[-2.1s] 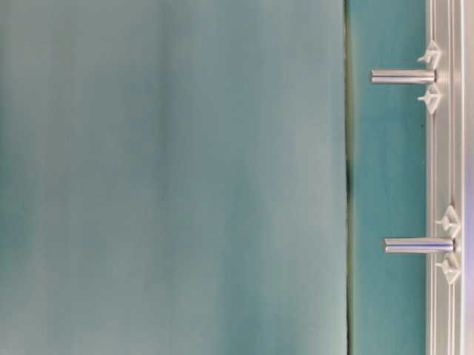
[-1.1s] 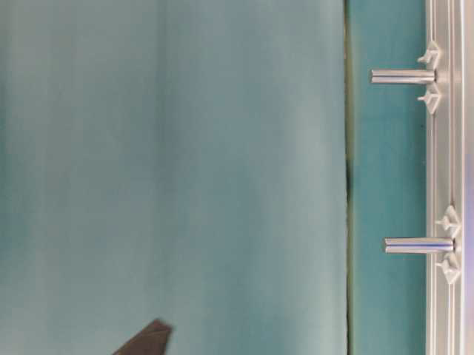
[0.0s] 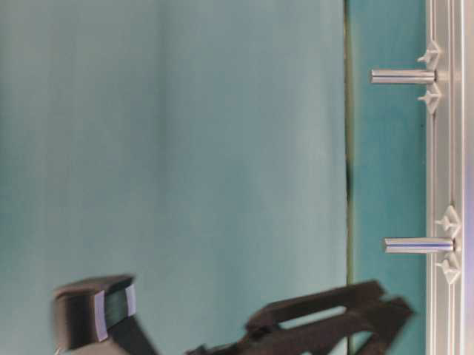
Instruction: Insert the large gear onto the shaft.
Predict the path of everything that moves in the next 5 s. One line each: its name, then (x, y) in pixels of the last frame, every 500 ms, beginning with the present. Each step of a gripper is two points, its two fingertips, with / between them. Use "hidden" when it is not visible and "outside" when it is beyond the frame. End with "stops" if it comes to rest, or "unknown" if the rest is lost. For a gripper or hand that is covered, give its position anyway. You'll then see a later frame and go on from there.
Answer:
black robot gripper: (407, 305)/(379, 287) (473, 281)/(452, 265) outside outside outside outside outside outside outside outside outside

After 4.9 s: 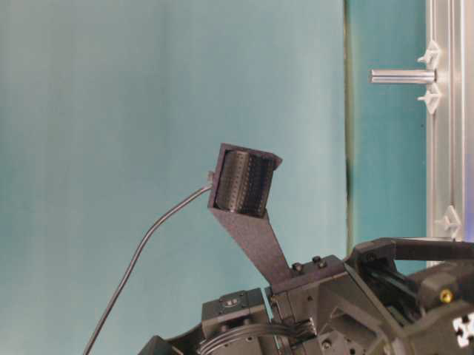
large blue gear: hidden hidden hidden hidden hidden hidden hidden hidden (470, 199) (379, 131) (380, 98)
black robot gripper: outside outside outside outside outside outside outside outside (471, 225)/(433, 193) (376, 145)/(325, 130) (377, 109)/(330, 97)

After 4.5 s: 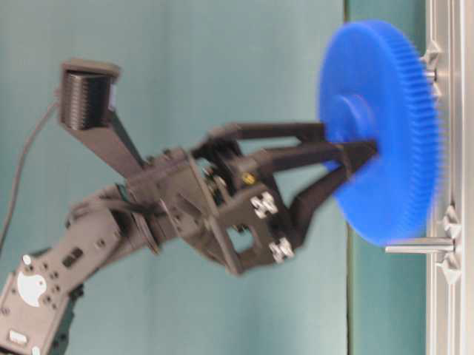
large blue gear: (379, 132) (380, 100) (381, 67) (378, 63) (373, 75) (373, 75) (374, 75) (374, 75) (374, 75) (371, 75) (369, 75)
black robot gripper: (376, 147)/(325, 132) (377, 111)/(329, 99) (378, 74)/(334, 67) (375, 69)/(333, 63) (370, 83)/(329, 74) (370, 82)/(330, 73) (371, 80)/(330, 72) (372, 79)/(330, 71) (370, 76)/(334, 69) (363, 69)/(344, 66) (358, 56)/(350, 57)

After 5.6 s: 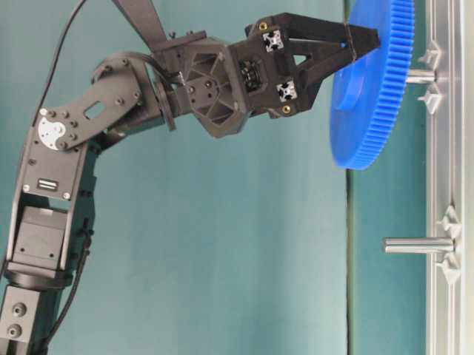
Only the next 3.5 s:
large blue gear: (372, 74) (370, 75) (371, 75) (371, 75) (382, 75) (415, 77) (423, 77) (423, 77)
black robot gripper: (378, 38)/(354, 47) (366, 48)/(350, 50) (349, 56)/(335, 56) (305, 68)/(298, 67) (338, 89)/(332, 88) (354, 94)/(349, 91) (334, 123)/(329, 120) (300, 164)/(296, 161)

